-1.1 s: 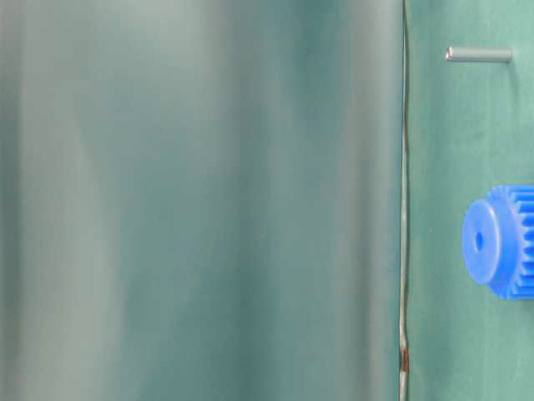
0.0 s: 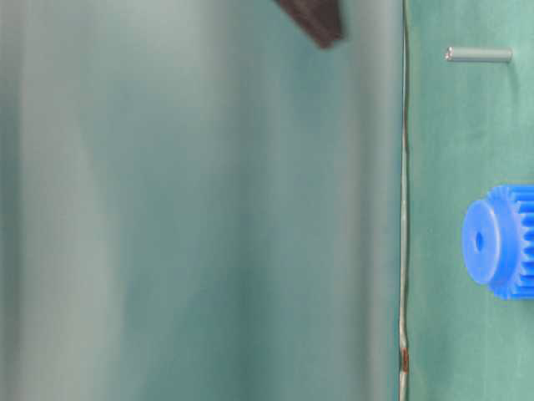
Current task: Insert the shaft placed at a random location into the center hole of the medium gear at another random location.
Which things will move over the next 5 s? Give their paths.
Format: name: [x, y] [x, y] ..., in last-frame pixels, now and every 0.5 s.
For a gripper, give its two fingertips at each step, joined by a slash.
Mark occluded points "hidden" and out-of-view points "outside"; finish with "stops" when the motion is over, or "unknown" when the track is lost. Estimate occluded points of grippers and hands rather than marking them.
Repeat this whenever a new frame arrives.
silver metal shaft: [479, 55] [479, 55] [479, 55] [473, 57] [425, 64] [400, 95] [408, 141] [423, 185] [438, 229] [435, 246] [432, 244]
black robot gripper: [327, 45]/[339, 38] [380, 54]/[387, 46] [434, 62]/[434, 54] [448, 67]/[447, 60] [398, 73]/[398, 66] [372, 104]/[372, 98] [380, 152]/[380, 145] [395, 198]/[394, 190] [409, 244]/[409, 235] [405, 261]/[405, 252] [402, 257]/[402, 248]

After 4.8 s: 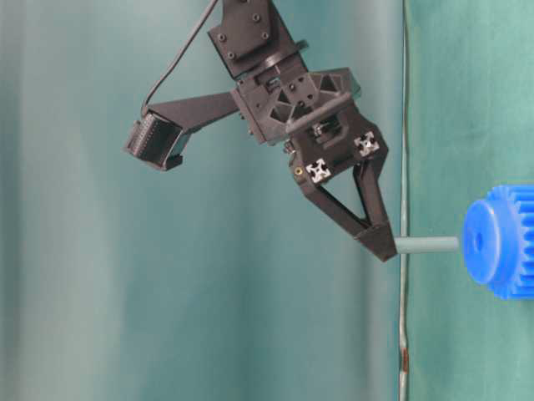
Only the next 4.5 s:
silver metal shaft: [421, 245] [450, 243] [473, 240] [495, 237] [501, 238] stops
black robot gripper: [390, 257]/[390, 249] [421, 256]/[420, 247] [445, 253]/[443, 244] [468, 250]/[466, 241] [476, 253]/[468, 239] [482, 265]/[462, 231] [401, 254]/[390, 225] [267, 210]/[274, 193] [221, 117]/[236, 115] [184, 42]/[206, 53]

